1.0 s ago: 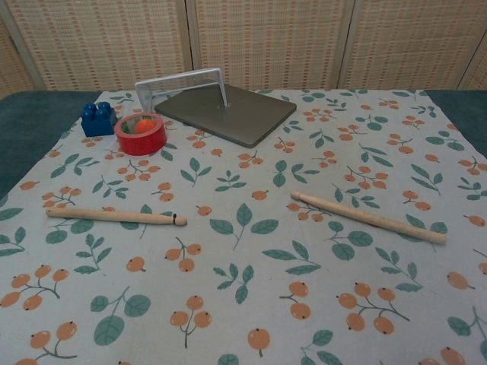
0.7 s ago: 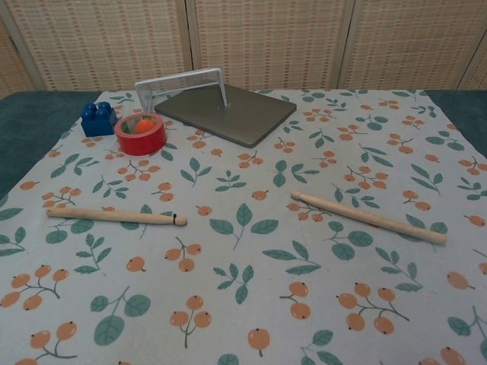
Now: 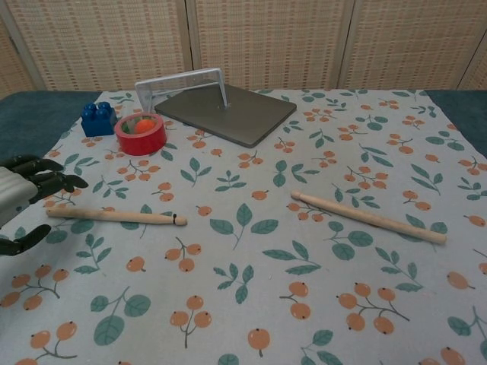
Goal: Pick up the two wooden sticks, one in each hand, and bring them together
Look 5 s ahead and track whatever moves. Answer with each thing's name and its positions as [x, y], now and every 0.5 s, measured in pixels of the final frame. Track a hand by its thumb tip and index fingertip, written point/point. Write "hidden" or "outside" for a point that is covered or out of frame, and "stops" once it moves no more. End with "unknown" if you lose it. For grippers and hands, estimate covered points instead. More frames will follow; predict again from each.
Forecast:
wooden drumstick with black ring: [116, 217] [116, 217] [111, 218] [114, 216] [114, 193] [104, 189] [101, 190] [97, 189] [94, 188] [86, 178] [80, 152]
plain wooden drumstick: [369, 217] [369, 217] [369, 217] [369, 217] [369, 217] [368, 220] [363, 236] [362, 248] [359, 248] [347, 241] [330, 196]
left robot hand: [49, 227]/[73, 189] [67, 226]/[87, 204] [70, 224]/[83, 211] [73, 222]/[82, 210] [74, 205]/[71, 192] [63, 200]/[59, 187] [60, 201]/[57, 188] [58, 201]/[54, 188] [54, 199]/[50, 187] [47, 193]/[42, 181] [44, 176]/[40, 165]
right robot hand: outside outside outside outside outside [436, 238]/[403, 189] [410, 241]/[393, 219] [401, 245]/[391, 235] [402, 250]/[392, 238] [387, 247]/[379, 235] [362, 213]/[367, 202]

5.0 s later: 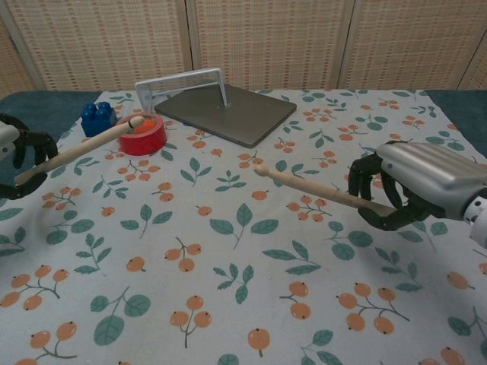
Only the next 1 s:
wooden drumstick with black ring: [79, 151] [132, 142] [162, 137]
plain wooden drumstick: [329, 192] [251, 170] [236, 159]
left robot hand: [44, 175]/[40, 164] [93, 166]/[88, 155] [117, 162]/[113, 151]
right robot hand: [360, 211]/[366, 200] [289, 193]/[297, 183] [269, 181]/[279, 171]

